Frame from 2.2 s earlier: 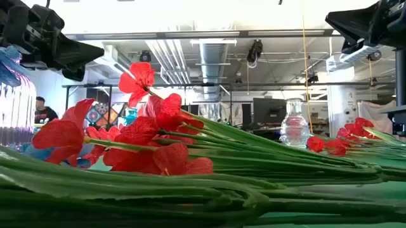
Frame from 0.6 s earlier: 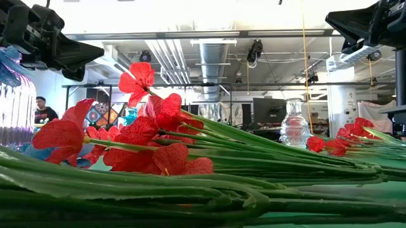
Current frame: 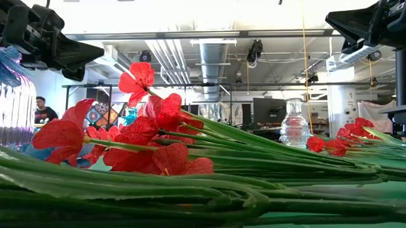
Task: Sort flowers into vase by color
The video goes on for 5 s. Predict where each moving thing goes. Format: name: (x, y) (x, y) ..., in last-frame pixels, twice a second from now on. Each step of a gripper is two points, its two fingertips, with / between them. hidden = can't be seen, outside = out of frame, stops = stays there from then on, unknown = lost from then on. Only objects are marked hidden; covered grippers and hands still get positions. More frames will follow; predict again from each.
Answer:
red flower bunch: (360, 142) (360, 142) (360, 142) (360, 142) (360, 142) (360, 142) (360, 142) (360, 142) (357, 143) (350, 143) (314, 111)
robot's left gripper: (103, 51)/(103, 51) (102, 29)/(102, 29) (99, 17)/(99, 17) (110, 37)/(110, 37) (122, 60)/(122, 60) (124, 45)/(124, 45) (120, 28)/(120, 28) (120, 37)/(120, 37) (123, 34)/(123, 34) (126, 36)/(126, 36) (129, 43)/(129, 43)
robot's right gripper: (321, 27)/(320, 28) (321, 27)/(320, 29) (322, 24)/(321, 26) (314, 34)/(313, 36) (295, 58)/(295, 59) (330, 80)/(332, 81) (379, 102)/(398, 105) (379, 144)/(403, 139) (378, 166)/(395, 159) (376, 162)/(383, 159) (368, 145)/(368, 145)

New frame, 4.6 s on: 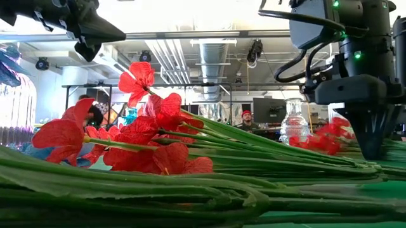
red flower bunch: (349, 143) (306, 103) (262, 63) (219, 23) (165, 18) (90, 25) (63, 24) (48, 20) (35, 21) (31, 24) (31, 26)
robot's left gripper: (126, 37)/(126, 37) (129, 45)/(129, 45) (129, 31)/(129, 31) (129, 29)/(129, 29) (127, 8)/(127, 8) outside outside outside stops
robot's right gripper: (376, 161)/(380, 159) (359, 138)/(359, 138) (248, 66)/(248, 66) outside outside outside outside outside outside outside outside

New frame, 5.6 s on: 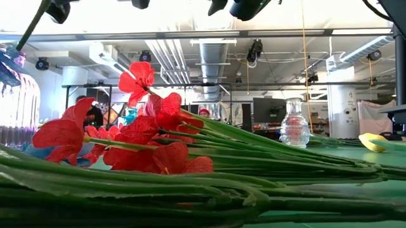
robot's right gripper: outside outside outside outside outside outside (177, 19)/(187, 31) (200, 76)/(206, 80) (207, 124)/(214, 122) (201, 146)/(208, 144) (202, 150)/(207, 149)

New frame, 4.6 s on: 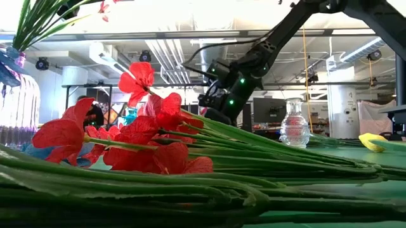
blue flower bunch: hidden hidden hidden (185, 103) (187, 70) (216, 39) (243, 36) (269, 41) (289, 44) (291, 46) (288, 51)
robot's right gripper: (201, 150)/(208, 148) (202, 150)/(206, 149) (204, 147)/(205, 147) (195, 116)/(195, 116) (187, 79)/(188, 79) (216, 42)/(216, 43) (254, 28)/(254, 28) (280, 47)/(280, 48) (284, 53)/(284, 53) (285, 56)/(286, 56) (283, 60)/(283, 60)

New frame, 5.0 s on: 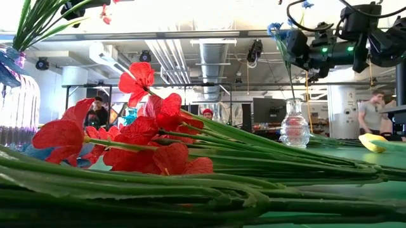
blue flower bunch: (288, 51) (286, 53) (285, 59) (283, 77) (284, 76) (285, 76) (285, 76) (288, 74) (284, 75) stops
robot's right gripper: (283, 60)/(283, 60) (281, 60)/(282, 61) (278, 59)/(283, 63) (274, 62)/(282, 69) (275, 64)/(284, 74) (282, 77)/(296, 87) (293, 77)/(309, 86) (298, 71)/(314, 81) (299, 42)/(314, 54) (304, 27)/(317, 45) (322, 39)/(340, 56)

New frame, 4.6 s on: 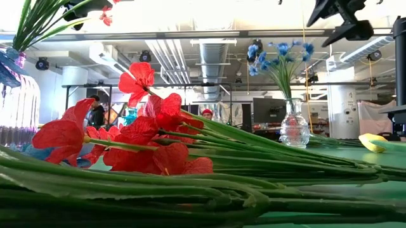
yellow tulip: (384, 144) (384, 144) (384, 144) (384, 144) (384, 145) (380, 144) (362, 130) (343, 117) (299, 85) (239, 33) (198, 14)
robot's right gripper: (309, 29)/(323, 47) (328, 43)/(347, 59) (358, 74)/(376, 82) (394, 116)/outside (401, 141)/outside (403, 152)/outside (399, 155)/(399, 155) (337, 120)/(337, 120) (282, 83)/(282, 83) (222, 9)/(222, 9) outside

